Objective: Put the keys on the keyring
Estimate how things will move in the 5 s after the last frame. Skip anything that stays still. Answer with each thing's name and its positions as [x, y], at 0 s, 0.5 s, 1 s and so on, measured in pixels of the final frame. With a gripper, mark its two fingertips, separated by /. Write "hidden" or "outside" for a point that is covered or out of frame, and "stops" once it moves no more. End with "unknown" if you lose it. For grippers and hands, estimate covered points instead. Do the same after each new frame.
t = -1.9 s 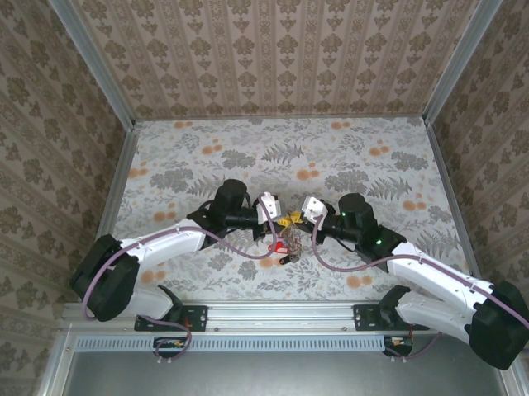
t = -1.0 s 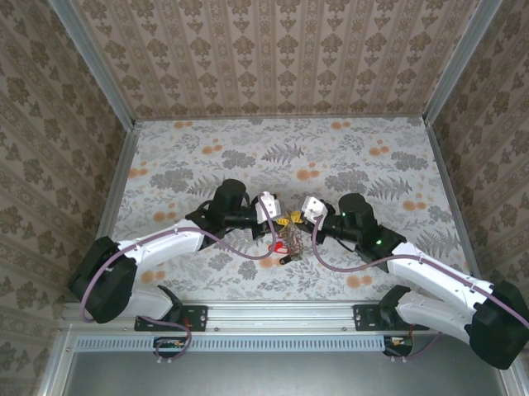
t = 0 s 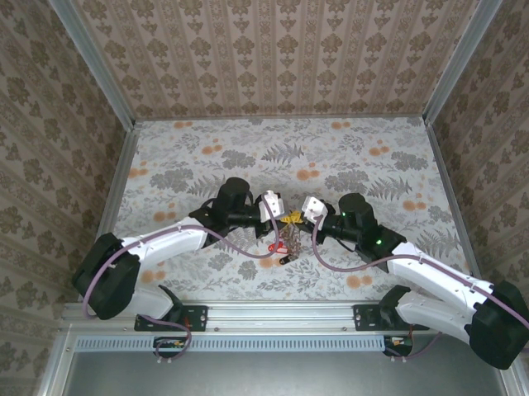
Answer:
robot's right gripper: [291, 217]/[292, 216] [297, 214]/[297, 213] [300, 214]/[301, 212] [304, 221]/[308, 214] [295, 227]/[296, 221] [291, 226]/[292, 220] [293, 226]/[293, 222] [292, 222]/[292, 221] [293, 222]/[293, 222] [302, 219]/[305, 213] [296, 221]/[300, 211]

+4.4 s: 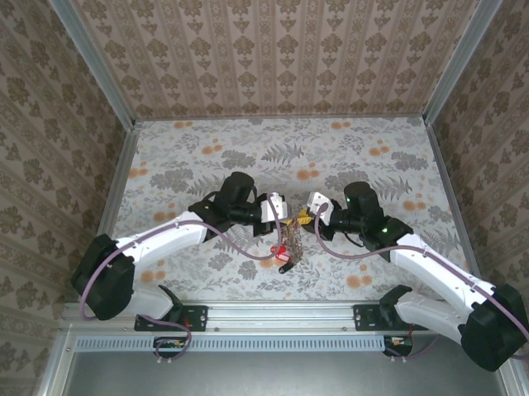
robot's right gripper: [298, 220]/[300, 215] [299, 221]/[302, 211] [295, 217]/[295, 216] [297, 217]/[297, 215] [302, 216]/[304, 210] [299, 215]/[301, 207] [291, 213]/[292, 203] [294, 206]/[296, 198] [293, 217]/[295, 206] [292, 220]/[293, 207] [298, 206]/[302, 196]

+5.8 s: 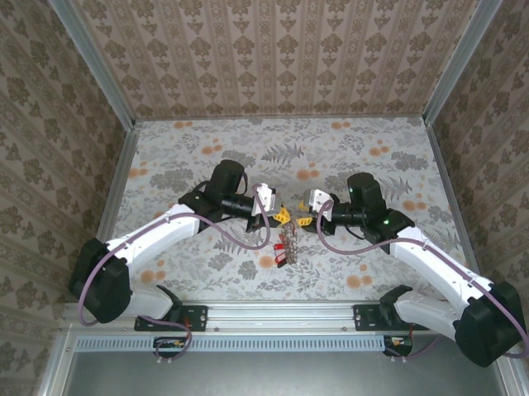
robot's right gripper: [296, 220]/[298, 208] [295, 223]/[297, 210] [296, 223]/[297, 210] [295, 224]/[297, 210] [293, 223]/[295, 209] [295, 217]/[296, 210] [295, 210]/[295, 209] [297, 202]/[300, 195] [301, 221]/[304, 211] [295, 219]/[296, 212] [295, 216]/[295, 215]

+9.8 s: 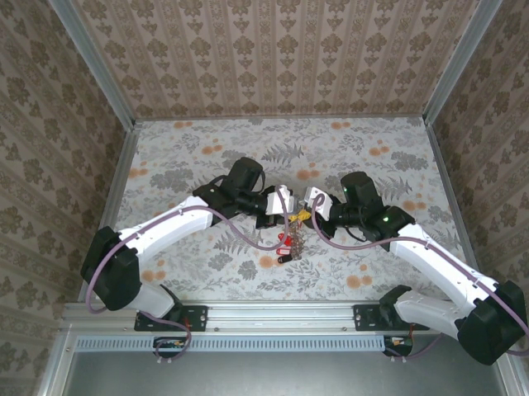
robot's right gripper: [299, 217]/[299, 216] [299, 222]/[300, 219] [302, 219]/[305, 210] [300, 214]/[302, 208] [299, 214]/[299, 213] [297, 214]/[299, 211] [304, 210]/[309, 201] [300, 216]/[302, 207] [297, 214]/[298, 209] [297, 212]/[297, 211] [297, 214]/[297, 213]

